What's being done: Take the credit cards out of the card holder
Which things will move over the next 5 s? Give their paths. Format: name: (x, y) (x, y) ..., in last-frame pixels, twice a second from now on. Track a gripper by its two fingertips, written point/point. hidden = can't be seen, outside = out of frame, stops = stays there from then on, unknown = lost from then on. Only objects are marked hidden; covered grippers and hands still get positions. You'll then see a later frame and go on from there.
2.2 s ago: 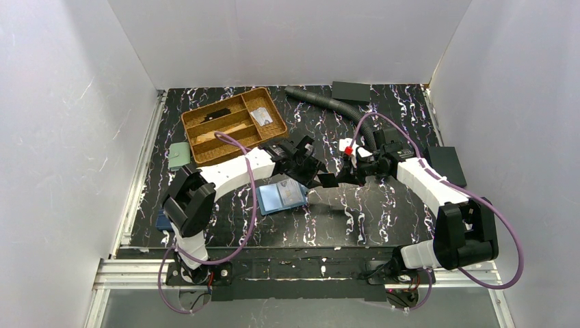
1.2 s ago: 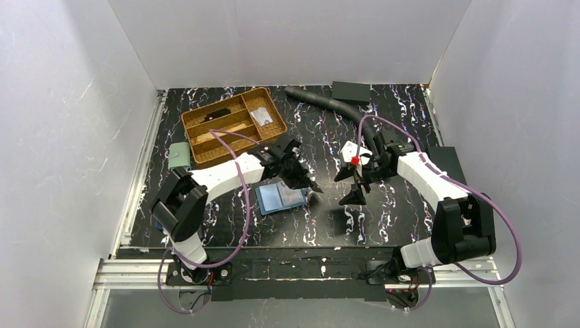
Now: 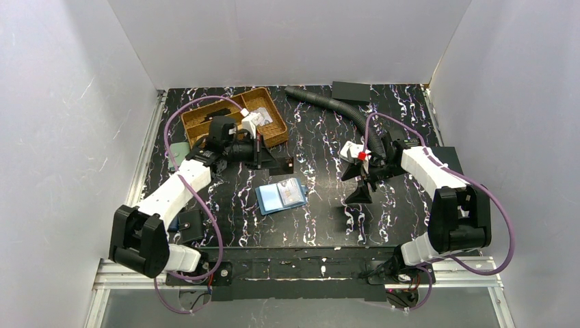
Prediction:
black credit card: (282, 166) (263, 150) (247, 135) (230, 119) (224, 114) (219, 111) stops
robot's left gripper: (279, 164)/(280, 164) (259, 148)/(260, 148) (244, 132)/(244, 132) (226, 115)/(226, 115) (221, 112)/(221, 112) (218, 107)/(218, 107) (215, 108)/(215, 108) (213, 107)/(214, 107) (209, 113)/(213, 111) (193, 116)/(201, 112) (196, 134)/(213, 125)

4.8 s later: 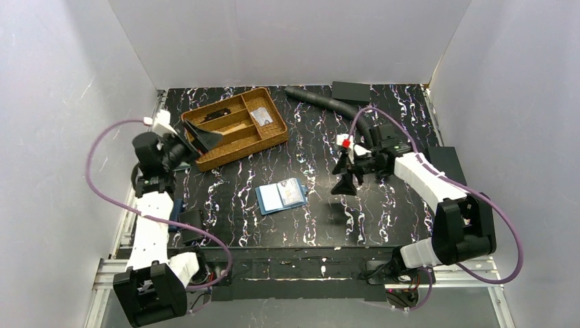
robot's left gripper: (208, 145)/(222, 135) (259, 199)/(272, 191) (270, 193)/(280, 186) (273, 194)/(281, 188) (276, 197)/(283, 191) stops
robot's right gripper: (330, 192)/(331, 174) (305, 187)/(309, 181) (294, 173)/(299, 171) (291, 181)/(292, 181) (291, 184)/(293, 184) (293, 185)/(295, 185) (293, 187)/(294, 187) stops

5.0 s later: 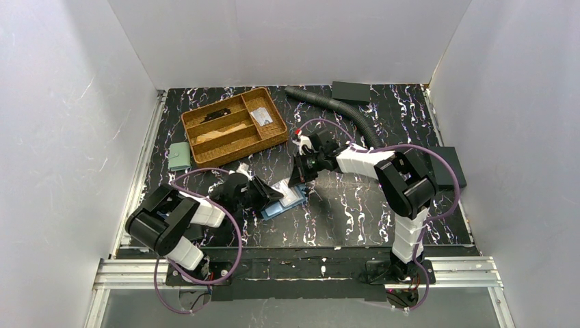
blue card holder: (281, 199) (281, 199) (278, 200) (277, 200) (276, 200) (275, 200) (275, 200) (275, 200) (274, 204) (271, 208) (271, 209)
pale printed credit card: (286, 193) (286, 193) (282, 194) (280, 195) (278, 195) (276, 196) (272, 196) (268, 198) (271, 201) (267, 206) (268, 207)
robot's left gripper: (280, 198)/(282, 195) (280, 197)/(280, 196) (275, 198)/(275, 197) (274, 198)/(275, 198) (272, 199)/(273, 199) (270, 201)/(271, 200) (269, 202)/(269, 201) (267, 203)/(267, 202) (262, 206)/(263, 206) stops
robot's right gripper: (289, 186)/(289, 186) (289, 186)/(289, 186) (285, 187)/(286, 187) (284, 187)/(286, 187) (283, 188)/(286, 187) (283, 188)/(286, 187) (283, 188)/(286, 187) (287, 188)/(290, 187) (291, 191)/(295, 187) (292, 194)/(295, 188) (295, 199)/(298, 192)

